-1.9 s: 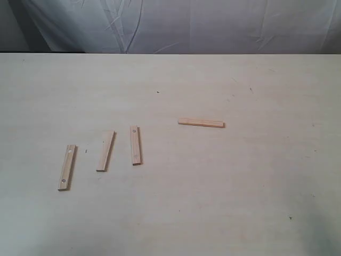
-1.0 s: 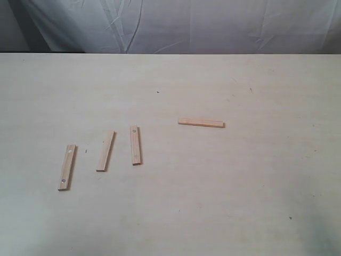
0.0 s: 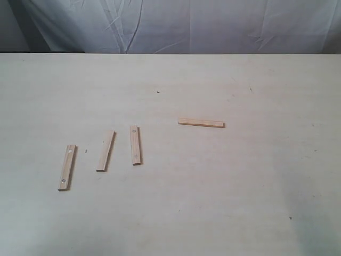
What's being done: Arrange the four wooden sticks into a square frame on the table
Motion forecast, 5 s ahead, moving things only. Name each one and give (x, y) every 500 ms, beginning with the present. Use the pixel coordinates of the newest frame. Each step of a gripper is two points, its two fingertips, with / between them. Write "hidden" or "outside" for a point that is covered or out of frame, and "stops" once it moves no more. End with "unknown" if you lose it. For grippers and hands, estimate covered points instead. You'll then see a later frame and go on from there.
wooden stick with two dots: (135, 145) (135, 145) (135, 145) (135, 145) (135, 145) (135, 145) (135, 145) (137, 145) (164, 143) (206, 138) (214, 136)
robot's right gripper: outside outside outside (323, 114)/(323, 114) (207, 111)/(207, 111) (135, 125)/(135, 125) (125, 137)/(141, 135) (129, 147)/(143, 145) (147, 126)/(157, 125) (207, 140)/(218, 142) (212, 134)/(223, 136)

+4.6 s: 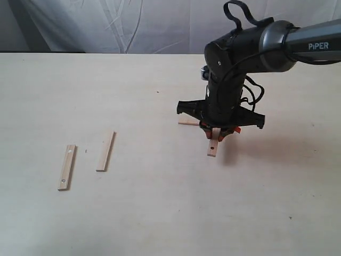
plain wooden stick: (106, 151) (106, 151) (106, 151) (106, 151) (106, 151) (106, 151) (106, 151) (106, 151) (106, 151) (108, 148) (126, 128)
robot's left gripper: outside outside outside outside outside outside outside (13, 108)/(14, 108) (100, 130)/(100, 130) (102, 138)/(119, 142) (99, 147)/(115, 150)
robot's right gripper: (210, 138)/(220, 140) (213, 134)/(223, 135) (207, 132)/(225, 135) (231, 123)/(231, 123) (281, 143)/(281, 143) (311, 149)/(312, 149) (319, 143)/(319, 143) (319, 143)/(319, 143) (318, 138)/(318, 138) (315, 141)/(315, 141) (313, 138)/(313, 139)

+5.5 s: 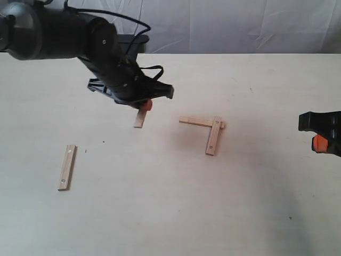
plain wooden stick: (143, 108) (174, 130) (180, 134) stops
wooden stick with two dots: (67, 167) (67, 167) (67, 167) (67, 167) (67, 167) (67, 167) (67, 167) (67, 167) (67, 167) (71, 161) (105, 131)
robot's left gripper: (135, 110)/(145, 111) (174, 133)/(184, 135) (176, 128)/(186, 131) (165, 118)/(173, 120) (96, 115)/(96, 115) (58, 152)/(70, 152) (61, 156)/(78, 156) (56, 162)/(73, 162) (62, 160)/(78, 159) (65, 165)/(76, 165) (97, 115)/(106, 119)

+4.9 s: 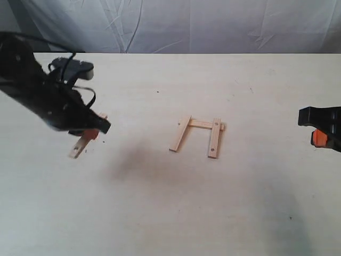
wooden stick with two dots: (88, 136) (175, 112) (195, 130) (196, 143) (196, 145) stops
robot's left gripper: (83, 136)/(92, 139) (173, 86)/(178, 94) (199, 127)/(199, 136) (202, 140)/(199, 149) (198, 139)/(195, 148) (193, 133)/(194, 141) (145, 107)/(145, 107) (84, 100)/(84, 101) (55, 101)/(56, 101) stops
robot's right gripper: (313, 141)/(313, 141) (310, 139)/(311, 139) (309, 139)/(309, 139) (308, 140)/(309, 140) (309, 141)/(309, 142) (310, 142)/(310, 142) (332, 140)/(332, 140) outside outside outside outside

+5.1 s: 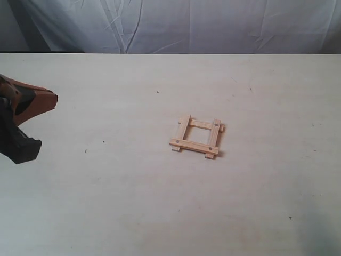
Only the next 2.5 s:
robot's left gripper: (55, 101)/(56, 101) (55, 101)/(56, 101) outside outside outside outside

